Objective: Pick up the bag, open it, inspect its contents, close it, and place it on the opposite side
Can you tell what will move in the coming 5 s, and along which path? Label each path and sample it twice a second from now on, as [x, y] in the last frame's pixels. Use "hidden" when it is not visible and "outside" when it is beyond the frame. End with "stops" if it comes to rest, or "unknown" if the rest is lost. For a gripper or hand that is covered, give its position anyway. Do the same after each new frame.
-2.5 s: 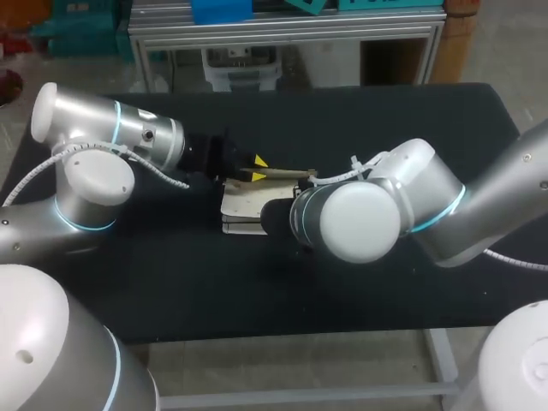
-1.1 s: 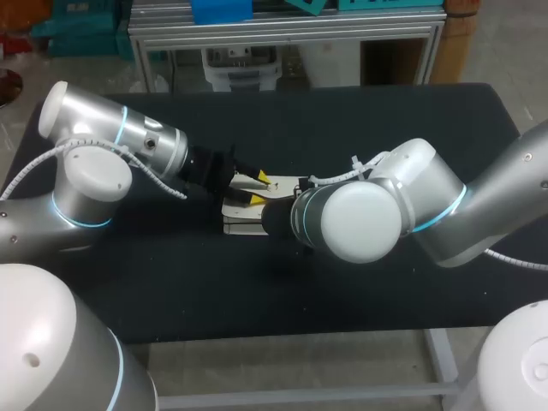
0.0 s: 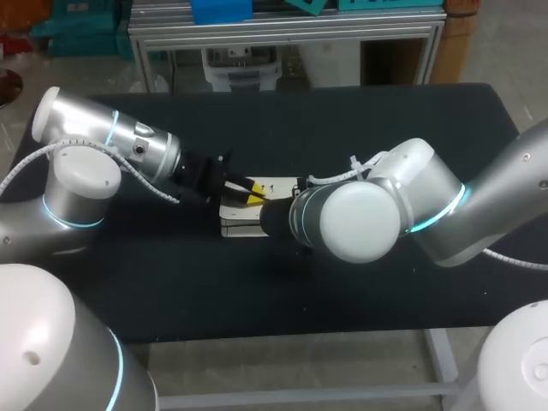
robot's left gripper: [258, 194] [262, 198] [252, 189] [240, 173] [234, 164] [227, 166] [216, 170] [216, 170] [215, 171] [222, 162] [220, 169]
robot's right gripper: [295, 212] [297, 213] [296, 212] [293, 208] [305, 190] [311, 177] [316, 167] [323, 173] [326, 175] [331, 162] [343, 163]

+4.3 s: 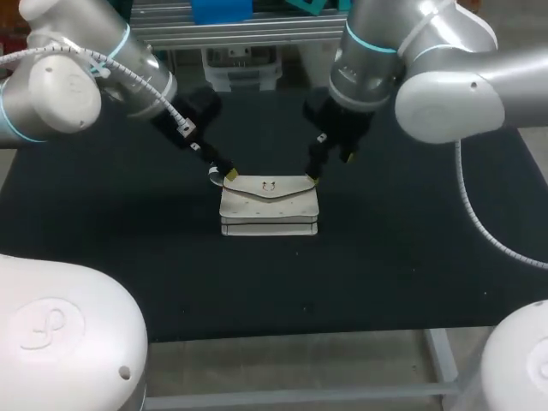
robot's left gripper: [221, 163] [221, 168] [219, 171] [222, 175] [222, 181] [226, 183] [229, 187] [231, 194] [232, 195] stops
robot's right gripper: [331, 166] [338, 163] [345, 164] [339, 171] [334, 174] [322, 174] [311, 181] [308, 187] [311, 186] stops

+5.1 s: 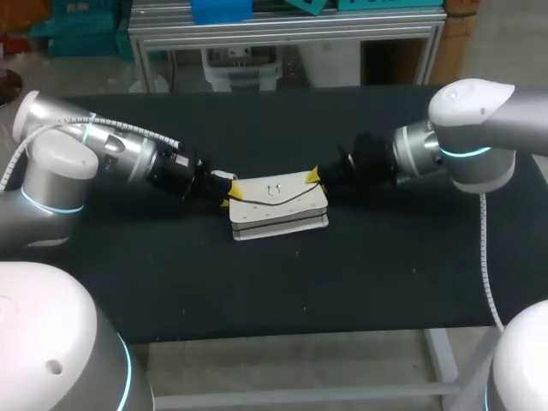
robot's left gripper: [235, 197] [238, 195] [239, 196] [240, 196] [239, 200] [243, 199] [242, 197] [239, 196] [236, 196] [234, 207] [233, 208]
robot's right gripper: [313, 183] [311, 185] [313, 188] [313, 187] [316, 196] [314, 194] [317, 187] [320, 192] [320, 189] [335, 189] [359, 184]

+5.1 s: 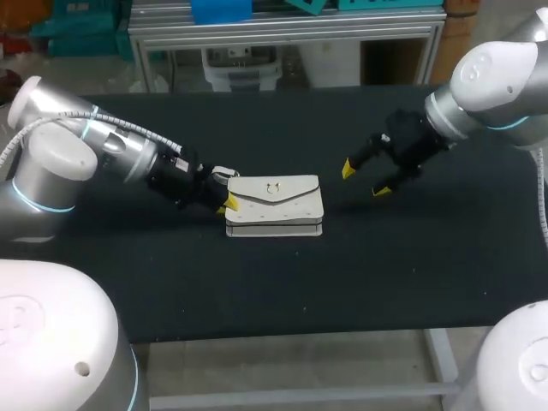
small cream handbag: [274, 205] [256, 199] [244, 190] [224, 178] [191, 161] [159, 145] [139, 131] [127, 118] [115, 104] [107, 113] [99, 122]
robot's left gripper: [230, 206] [214, 194] [214, 191] [179, 162] [136, 138] [109, 123] [109, 121] [96, 109] [80, 89] [65, 109] [48, 117]
robot's right gripper: [364, 182] [387, 177] [388, 177] [422, 158] [437, 144] stops

